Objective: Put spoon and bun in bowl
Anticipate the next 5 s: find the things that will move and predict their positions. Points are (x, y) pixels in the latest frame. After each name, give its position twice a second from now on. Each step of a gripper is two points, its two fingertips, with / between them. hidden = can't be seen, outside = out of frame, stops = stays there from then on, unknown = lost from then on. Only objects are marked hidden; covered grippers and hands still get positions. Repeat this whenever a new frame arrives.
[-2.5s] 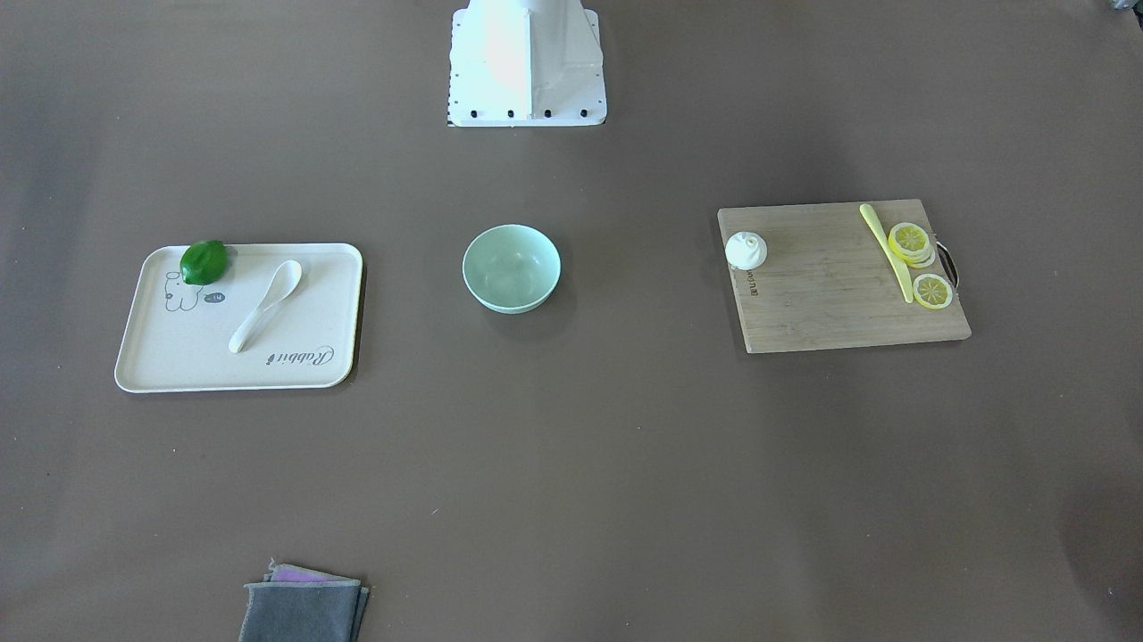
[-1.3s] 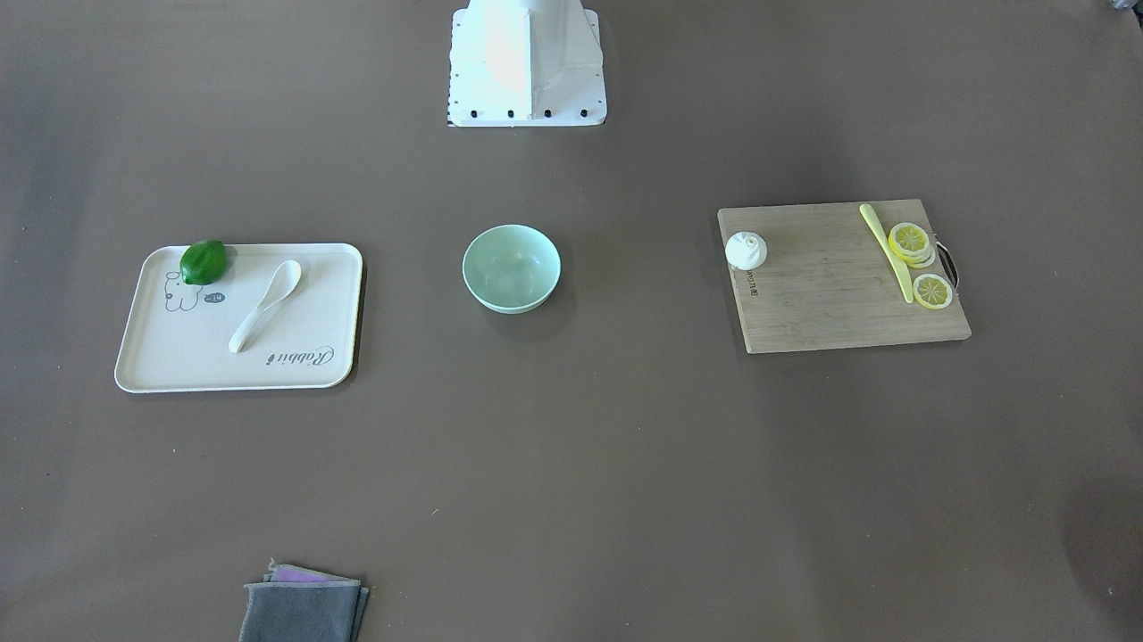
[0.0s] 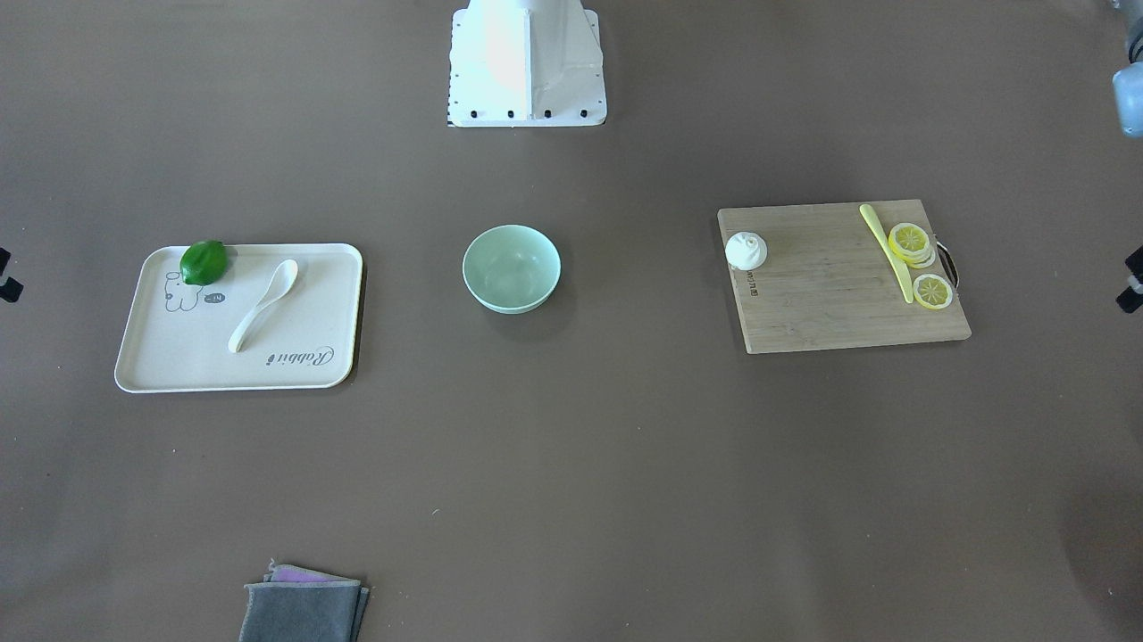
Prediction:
white spoon: (268, 303) (268, 303) (268, 303) (267, 302) (265, 302) (267, 299) (280, 289) (325, 275) (369, 261) (408, 256) (443, 259)
robot's left gripper: outside/(1126, 308) (1089, 344)/(1017, 331) (1039, 351)/(968, 338) (1037, 352)/(967, 338) (1031, 352)/(961, 337) (1028, 352)/(958, 337) (985, 354)/(917, 337) (870, 326)/(807, 307) (813, 283)/(755, 265) (779, 266)/(724, 249) (765, 261)/(739, 252)
robot's right gripper: (21, 288)/outside (163, 298)/(99, 293) (257, 297)/(196, 291) (284, 305)/(226, 299) (285, 316)/(233, 309) (272, 314)/(261, 312) (286, 303)/(274, 301) (331, 287)/(320, 286) (377, 274)/(365, 273) (414, 272)/(403, 271) (447, 277)/(435, 276)

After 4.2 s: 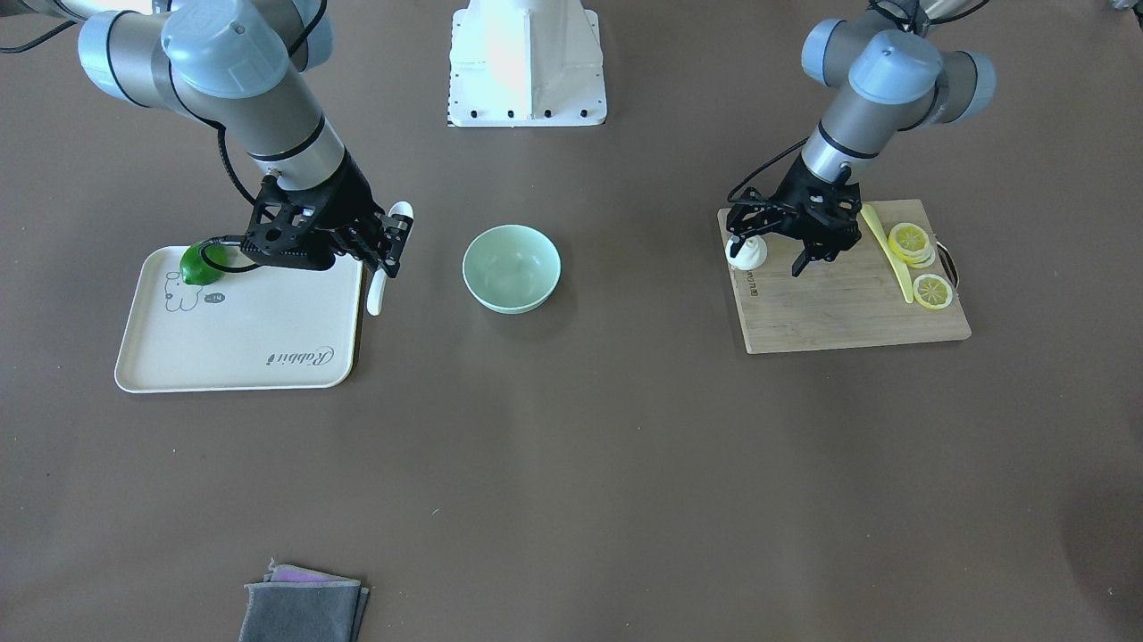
white spoon: (388, 255) (423, 258) (458, 260) (487, 264) (495, 273) (502, 282) (509, 291) stops
white bun: (746, 250) (750, 241) (753, 232) (753, 226) (739, 232) (726, 239) (699, 242) (562, 221) (526, 257) stops
robot's left gripper: (792, 273)/(735, 255) (779, 265)/(727, 249) (756, 252)/(738, 245) (769, 234)/(757, 229) (770, 240)/(763, 238) (758, 248)/(750, 244) (681, 251)/(673, 248) (570, 229)/(562, 226) (533, 264)/(524, 261) (523, 277)/(491, 268) (555, 280)/(490, 262)
robot's right gripper: (394, 270)/(382, 269) (432, 276)/(421, 275) (456, 276)/(445, 275) (498, 276)/(486, 275) (519, 274)/(508, 274) (521, 282)/(491, 280) (502, 280)/(438, 273) (394, 283)/(324, 285) (340, 284)/(268, 296) (308, 295)/(234, 308) (254, 309)/(175, 320)

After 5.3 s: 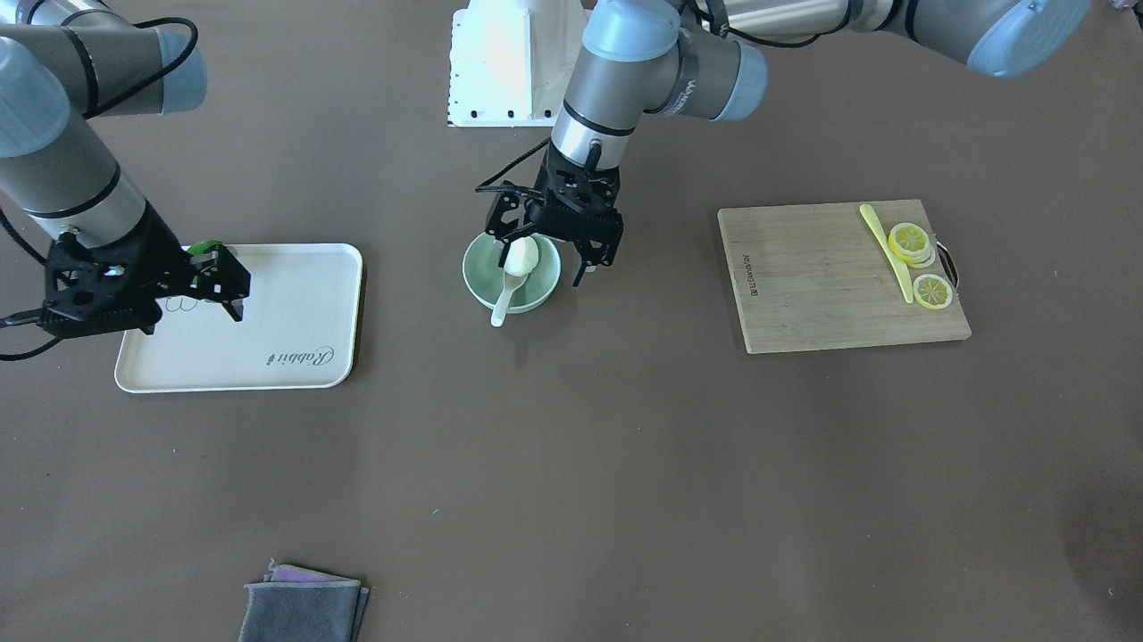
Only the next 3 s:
robot's left gripper: (647, 293)/(576, 274) (946, 341)/(859, 322) outside/(1104, 325) outside outside outside outside
robot's right gripper: (165, 306)/(81, 316) outside outside outside outside stops

